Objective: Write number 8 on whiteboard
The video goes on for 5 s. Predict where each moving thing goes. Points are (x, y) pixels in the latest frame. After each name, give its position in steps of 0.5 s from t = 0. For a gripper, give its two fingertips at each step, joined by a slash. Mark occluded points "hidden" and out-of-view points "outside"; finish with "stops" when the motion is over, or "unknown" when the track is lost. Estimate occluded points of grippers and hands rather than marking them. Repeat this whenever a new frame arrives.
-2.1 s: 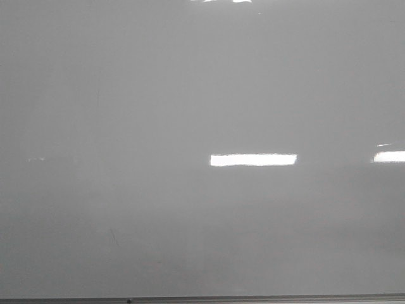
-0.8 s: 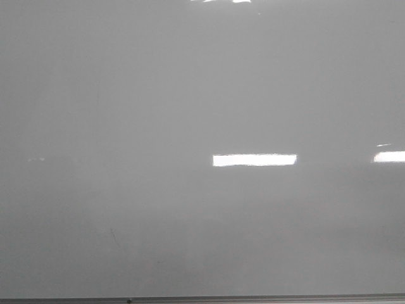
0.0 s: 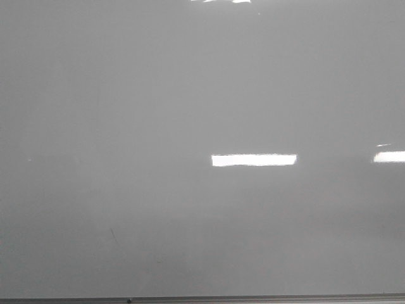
black whiteboard marker with taped red magnet: hidden hidden hidden hidden hidden hidden hidden (30, 96) (51, 109) (70, 121) (68, 124)
robot's left gripper: outside outside outside outside outside outside outside outside (62, 137)/(57, 145) (66, 139)/(61, 148) (66, 139)/(61, 148)
robot's right gripper: outside outside outside outside outside outside outside outside (376, 78)/(392, 60) (117, 116)/(157, 89) (63, 125)/(93, 112)

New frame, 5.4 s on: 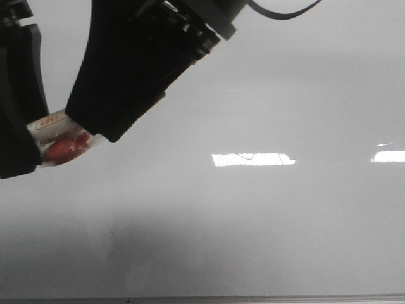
black whiteboard marker with taped red magnet: (67, 125) (138, 107) (189, 82) (181, 85) (202, 129) (197, 132) (174, 107) (151, 82) (84, 82) (6, 87) (7, 90)
robot's left gripper: (75, 128)/(63, 153) (16, 102)/(19, 123) outside outside outside outside outside outside outside outside outside
robot's right gripper: (69, 124)/(86, 117) (184, 106)/(194, 102) (206, 80)/(218, 78) (175, 77)/(186, 76) (202, 123)/(213, 121) (173, 182)/(185, 178) (192, 119)/(203, 119) (163, 84)/(175, 84) (101, 65)/(106, 53) (5, 93)/(10, 74) (0, 95)/(6, 75)

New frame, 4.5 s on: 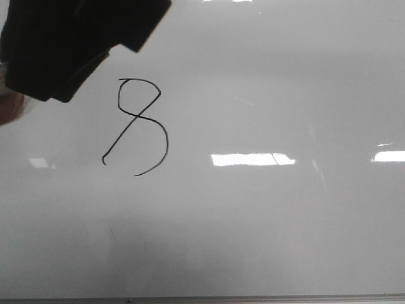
black whiteboard marker with taped red magnet: (6, 87) (7, 90) (7, 93) (6, 99) (3, 106) (1, 113) (2, 117) (4, 125) (2, 174) (1, 182) (2, 182)
robot's left gripper: outside outside outside (6, 96)/(15, 98) outside (16, 132)/(25, 131) (15, 149)/(34, 145) (6, 155)/(39, 148) (4, 164)/(38, 157) outside outside
robot's right gripper: (5, 93)/(11, 74) (0, 95)/(6, 75) (7, 83)/(42, 45) (315, 47)/(339, 40) outside outside outside outside outside outside outside

